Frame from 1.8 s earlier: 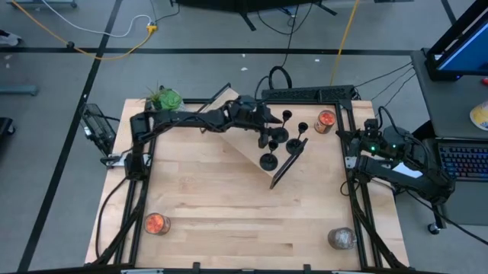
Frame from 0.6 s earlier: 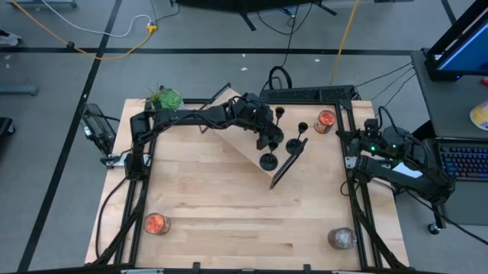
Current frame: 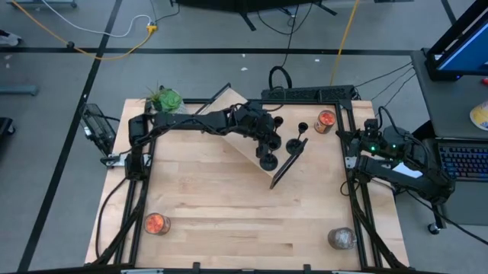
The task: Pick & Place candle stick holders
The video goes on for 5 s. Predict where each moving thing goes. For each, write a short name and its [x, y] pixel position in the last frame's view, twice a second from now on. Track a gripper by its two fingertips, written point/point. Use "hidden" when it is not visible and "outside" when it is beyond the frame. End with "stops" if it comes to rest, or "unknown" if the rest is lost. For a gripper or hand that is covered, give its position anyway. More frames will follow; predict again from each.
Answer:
robot's left gripper: [279, 140]/[279, 140] [277, 139]/[277, 143] [273, 131]/[274, 141] [260, 127]/[263, 139] [241, 130]/[246, 143] [232, 127]/[238, 139] [231, 123]/[237, 135] [231, 123]/[237, 135] [231, 123]/[237, 135] [231, 124]/[237, 136] [226, 134]/[232, 146]
robot's right gripper: [335, 132]/[335, 132] [335, 133]/[335, 133] [335, 133]/[335, 133] [335, 133]/[335, 133] [320, 143]/[320, 143] [310, 150]/[310, 150] [302, 153]/[302, 153] [299, 152]/[299, 152] [299, 152]/[299, 152] [305, 162]/[305, 162] [334, 142]/[334, 142]

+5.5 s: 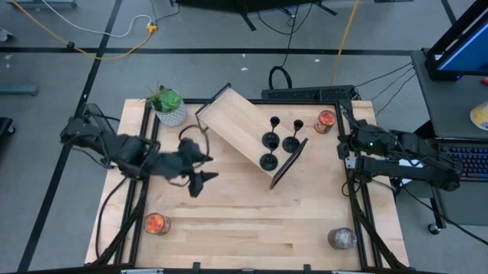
candle jar with orange lid: [157, 224] [157, 224] [157, 224] [157, 224] [157, 224] [157, 224] [157, 224] [163, 228] [179, 227] [201, 188] [218, 142]
robot's left gripper: [214, 159]/[219, 174] [195, 188]/[201, 200] [161, 202]/[170, 212] [150, 202]/[158, 213] [148, 201]/[154, 214] [151, 203]/[156, 216] [151, 201]/[156, 214] [158, 216]/[158, 216] [169, 219]/[169, 219] [192, 179]/[192, 179] [212, 127]/[212, 127]

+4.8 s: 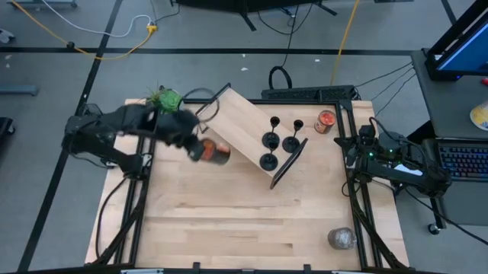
candle jar with orange lid: [214, 151] [223, 129] [232, 106] [232, 98] stops
robot's left gripper: [202, 143]/[202, 143] [221, 107]/[221, 107] [224, 97]/[224, 97] [223, 90]/[223, 90] [221, 90]/[221, 90] [221, 89]/[222, 89] [222, 90]/[223, 90] [216, 81]/[221, 83] [210, 81]/[213, 85] [216, 104]/[219, 108] [211, 124]/[213, 128]
robot's right gripper: [334, 139]/[334, 139] [334, 139]/[334, 139] [333, 142]/[333, 142] [332, 143]/[332, 143] [332, 143]/[332, 143] [332, 143]/[332, 143] [332, 143]/[332, 143] [334, 135]/[334, 135] [330, 116]/[330, 116] [339, 110]/[339, 110] [340, 117]/[340, 117]

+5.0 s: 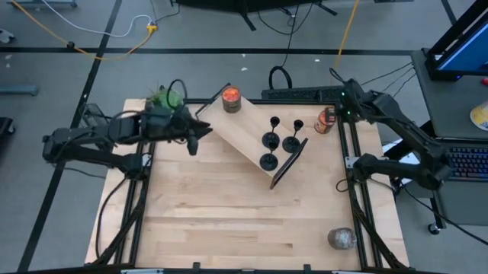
candle jar with orange lid: [325, 122] [325, 122] [325, 122] [325, 122] [325, 122] [326, 121] [333, 145] [332, 144] [329, 150] [327, 160] [324, 170]
robot's left gripper: [211, 124]/[213, 128] [209, 131]/[211, 135] [209, 131]/[211, 135] [209, 131]/[211, 135] [209, 131]/[211, 135] [209, 132]/[211, 135] [210, 136]/[212, 140] [211, 145]/[212, 150] [211, 149]/[212, 154] [227, 156]/[229, 160] [229, 155]/[231, 160]
robot's right gripper: [340, 117]/[340, 117] [337, 113]/[343, 114] [331, 118]/[339, 121] [328, 120]/[334, 122] [333, 120]/[333, 120] [336, 119]/[336, 119] [343, 143]/[343, 143] [341, 142]/[341, 142] [340, 130]/[340, 130] [341, 142]/[341, 142] [326, 157]/[326, 157]

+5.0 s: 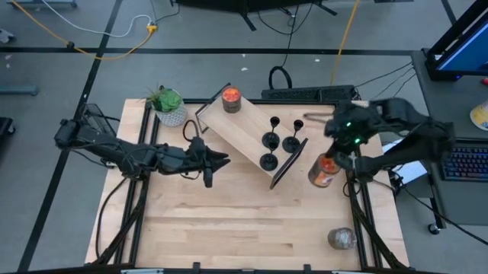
candle jar with orange lid: [324, 170] [297, 198] [264, 208] [244, 214] [242, 215] [244, 216] [237, 209] [232, 203] [228, 198] [218, 171] [208, 134]
robot's left gripper: [229, 155]/[231, 160] [229, 166]/[230, 172] [224, 189]/[223, 198] [228, 204]/[222, 223] [239, 207]/[233, 227] [248, 205]/[242, 226] [250, 202]/[244, 224] [248, 205]/[243, 224] [243, 202]/[240, 221] [213, 153]/[220, 171] [203, 114]/[215, 128]
robot's right gripper: [326, 157]/[326, 157] [298, 183]/[298, 183] [265, 195]/[265, 195] [241, 198]/[241, 198] [238, 198]/[238, 198] [237, 196]/[237, 196] [233, 192]/[233, 192] [234, 193]/[234, 193] [232, 196]/[233, 194] [246, 196]/[247, 193] [277, 186]/[278, 184]

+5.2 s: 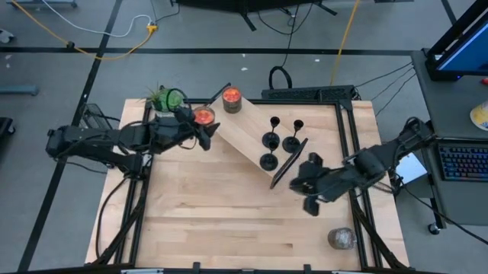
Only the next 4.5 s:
candle jar with orange lid: [204, 119] [207, 113] [212, 110] stops
robot's left gripper: [208, 110]/[220, 123] [210, 104]/[222, 113] [213, 100]/[227, 107] [213, 101]/[228, 110] [212, 99]/[227, 109] [206, 95]/[220, 107] [211, 147]/[207, 167] [208, 176]/[205, 196] [212, 177]/[218, 193] [210, 172]/[218, 188]
robot's right gripper: [289, 187]/[289, 185] [303, 179]/[303, 178] [304, 179]/[304, 177] [303, 176]/[303, 174] [303, 176]/[303, 174] [303, 176]/[303, 174] [304, 179]/[303, 178] [315, 200]/[314, 198] [336, 220]/[336, 220] [349, 221]/[349, 221]

